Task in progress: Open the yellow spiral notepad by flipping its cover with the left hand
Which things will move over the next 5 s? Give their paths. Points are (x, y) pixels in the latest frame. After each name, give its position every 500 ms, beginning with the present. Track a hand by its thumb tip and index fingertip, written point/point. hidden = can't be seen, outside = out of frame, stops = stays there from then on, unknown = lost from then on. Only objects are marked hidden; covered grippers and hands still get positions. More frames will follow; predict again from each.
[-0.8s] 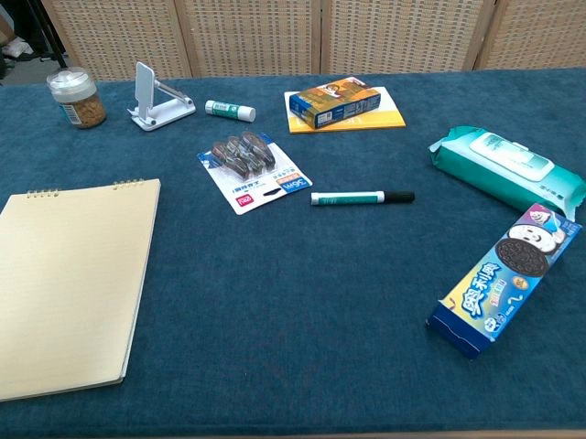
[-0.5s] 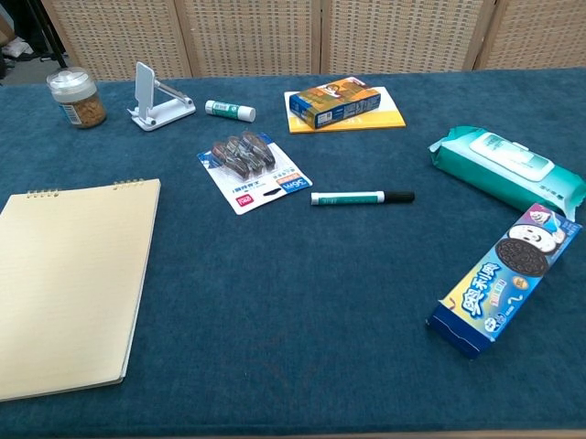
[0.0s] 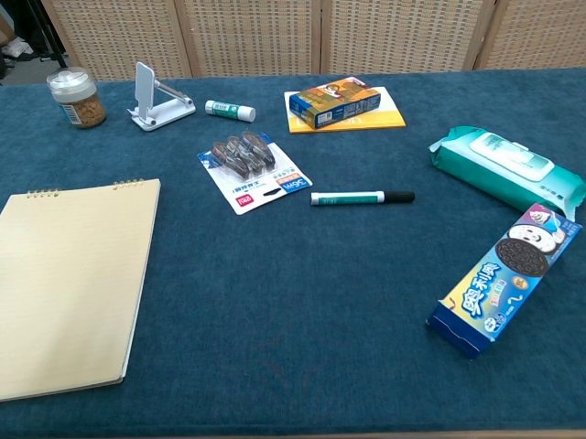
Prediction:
yellow spiral notepad: (68, 284) (68, 284) (68, 284) (68, 283) (70, 279) (74, 271) (76, 268) (71, 276) (66, 291) (64, 264) (67, 208)
left hand: outside outside (44, 286)/(44, 273) (47, 284)/(47, 271) (40, 296)/(44, 269) (22, 321)/(40, 266) (2, 337)/(32, 257) (0, 342)/(20, 249) (0, 348)/(5, 257) outside outside

